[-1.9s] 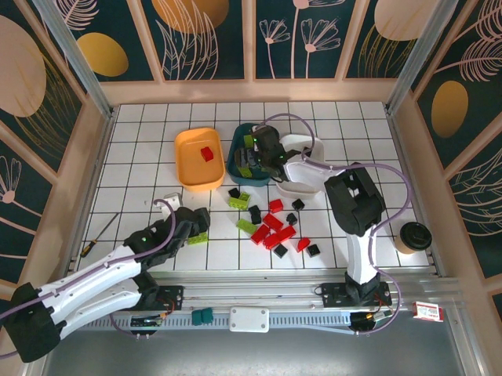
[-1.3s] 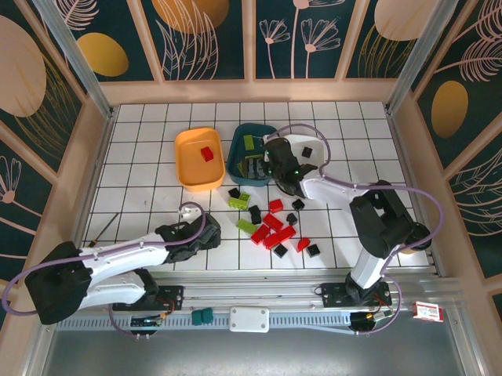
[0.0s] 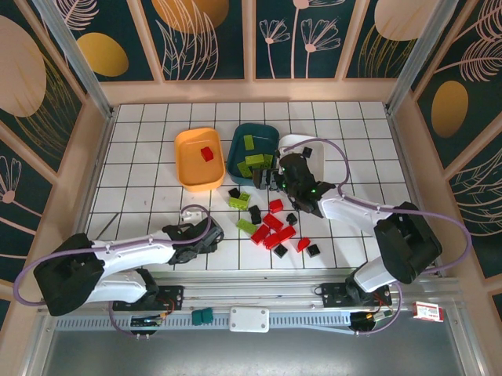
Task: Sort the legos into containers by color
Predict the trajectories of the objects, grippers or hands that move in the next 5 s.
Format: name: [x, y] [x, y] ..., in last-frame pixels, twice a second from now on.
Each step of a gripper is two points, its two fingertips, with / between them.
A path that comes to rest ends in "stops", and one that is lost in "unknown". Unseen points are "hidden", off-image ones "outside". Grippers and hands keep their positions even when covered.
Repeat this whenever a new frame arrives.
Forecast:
short red lego brick: [275, 206] [275, 206] [275, 206] [275, 206] hidden hidden hidden [218, 159] [213, 163] stops
robot's left gripper: [186, 240]/[208, 238] [191, 236]/[208, 236] [216, 182]/[232, 180] [244, 152]/[259, 151] [238, 147]/[264, 145] [212, 186]/[236, 182] [198, 194]/[223, 188] [185, 209]/[210, 202] [183, 211]/[207, 204] [185, 211]/[210, 204] [191, 213]/[215, 207]
robot's right gripper: [258, 174]/[282, 172] [260, 177]/[284, 176] [269, 179]/[293, 179] [277, 194]/[301, 195] [276, 206]/[296, 206] [268, 205]/[285, 203] [264, 203]/[274, 201] [206, 158]/[215, 155] [198, 159]/[215, 154] [250, 201]/[269, 195] [285, 233]/[307, 233]

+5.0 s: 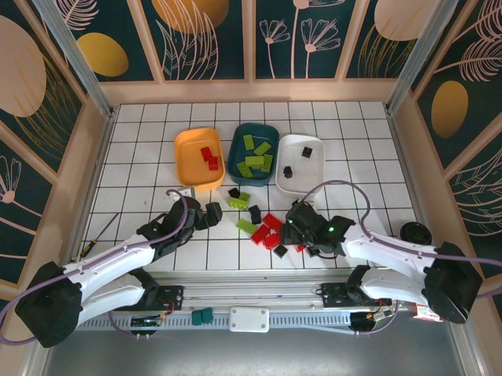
rounded red lego piece: [303, 244] hidden hidden hidden hidden [203, 164] stops
robot's left gripper: [191, 213]/[215, 207] [193, 211]/[217, 205] [193, 211]/[218, 205] [190, 210]/[214, 204] [179, 211]/[204, 203] [179, 212]/[204, 204] [185, 211]/[210, 204] [192, 210]/[217, 204] [191, 213]/[216, 207] [192, 213]/[216, 207] [197, 210]/[221, 205]
robot's right gripper: [285, 234]/[308, 233] [293, 243]/[313, 243] [291, 238]/[300, 238] [266, 198]/[274, 197] [199, 146]/[207, 145] [202, 158]/[219, 154] [270, 207]/[288, 207] [296, 243]/[316, 247] [305, 255]/[319, 257] [298, 224]/[304, 225] [294, 161]/[301, 163]

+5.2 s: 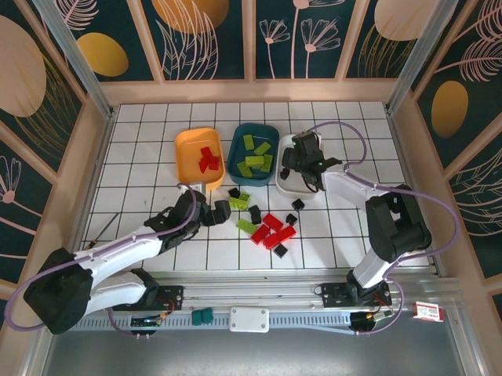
small black lego piece: [256, 218] hidden hidden hidden hidden hidden hidden [312, 179] [312, 179] hidden hidden
robot's left gripper: [201, 209]/[225, 206] [239, 205]/[258, 208] [247, 212]/[264, 217] [248, 216]/[256, 218] [258, 190]/[266, 191] [284, 162]/[292, 163] [281, 151]/[301, 155] [238, 181]/[263, 183] [217, 205]/[242, 205] [214, 210]/[239, 210] [217, 216]/[240, 218]
robot's right gripper: [290, 156]/[308, 160] [282, 169]/[302, 172] [294, 177]/[313, 182] [298, 178]/[317, 183] [304, 181]/[323, 187] [312, 193]/[330, 199] [299, 212]/[316, 216] [292, 216]/[306, 219] [300, 215]/[303, 215] [302, 169]/[304, 169] [289, 162]/[305, 166]

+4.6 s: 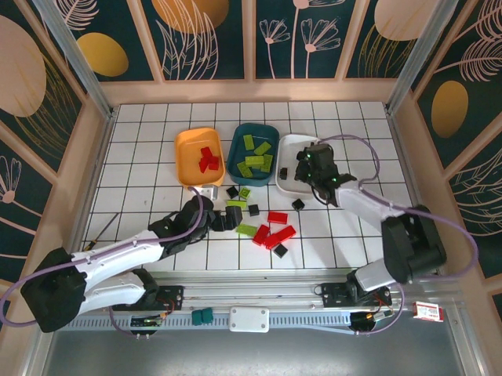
red lego brick: [260, 234] [260, 234] hidden hidden hidden hidden hidden [227, 185] hidden hidden hidden
green lego brick: [246, 230] hidden hidden hidden hidden hidden [227, 224] stops
robot's left gripper: [214, 210]/[238, 210] [226, 219]/[249, 224] [244, 224]/[263, 232] [238, 223]/[255, 229] [224, 225]/[240, 230] [227, 238]/[242, 243] [231, 234]/[246, 240] [239, 222]/[247, 225] [199, 160]/[207, 158] [191, 157]/[211, 149] [192, 177]/[216, 169]
robot's right gripper: [302, 167]/[304, 167] [290, 161]/[305, 165] [296, 168]/[311, 172] [288, 173]/[305, 176] [274, 198]/[290, 197] [276, 198]/[293, 196] [279, 196]/[296, 195] [282, 196]/[299, 195] [284, 197]/[301, 197] [286, 206]/[304, 207] [270, 215]/[293, 216]

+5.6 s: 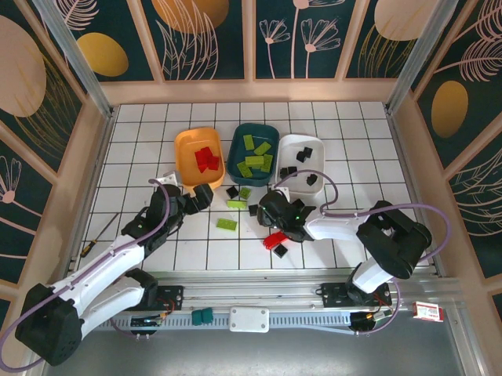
red lego brick: hidden hidden [253, 217] [249, 218] [246, 219] [229, 198] [209, 171] [193, 164] [191, 170] stops
robot's left gripper: [183, 196]/[207, 188] [176, 212]/[199, 203] [176, 214]/[200, 205] [176, 215]/[200, 206] [177, 216]/[200, 207] [178, 217]/[201, 209] [176, 217]/[200, 209] [175, 217]/[199, 208] [194, 217]/[219, 213] [214, 220]/[236, 222] [217, 220]/[231, 221]
robot's right gripper: [264, 213]/[276, 212] [217, 178]/[232, 175] [243, 208]/[263, 203] [242, 215]/[259, 209] [244, 227]/[257, 220] [245, 225]/[250, 221] [208, 178]/[213, 175] [189, 167]/[203, 161] [222, 172]/[239, 167] [251, 178]/[269, 175] [257, 176]/[275, 173]

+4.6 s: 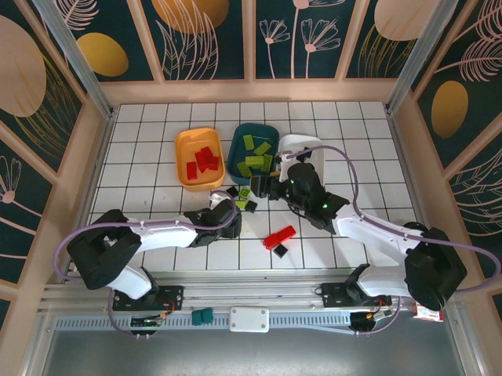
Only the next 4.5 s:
long red lego brick: [279, 237] [279, 237] [279, 237] [279, 237] [279, 237] hidden hidden hidden [266, 236] [265, 233]
robot's left gripper: [215, 221]/[235, 223] [219, 219]/[229, 221] [235, 196]/[243, 197] [250, 149]/[257, 149] [248, 141]/[266, 141] [228, 140]/[254, 137] [207, 174]/[233, 171] [201, 179]/[227, 176] [200, 182]/[226, 179] [196, 183]/[222, 179]
robot's right gripper: [253, 178]/[271, 175] [258, 177]/[276, 175] [265, 179]/[283, 177] [277, 192]/[294, 191] [276, 222]/[293, 220] [266, 238]/[281, 233] [253, 245]/[267, 239] [250, 242]/[261, 236] [253, 247]/[263, 240] [250, 233]/[260, 228]

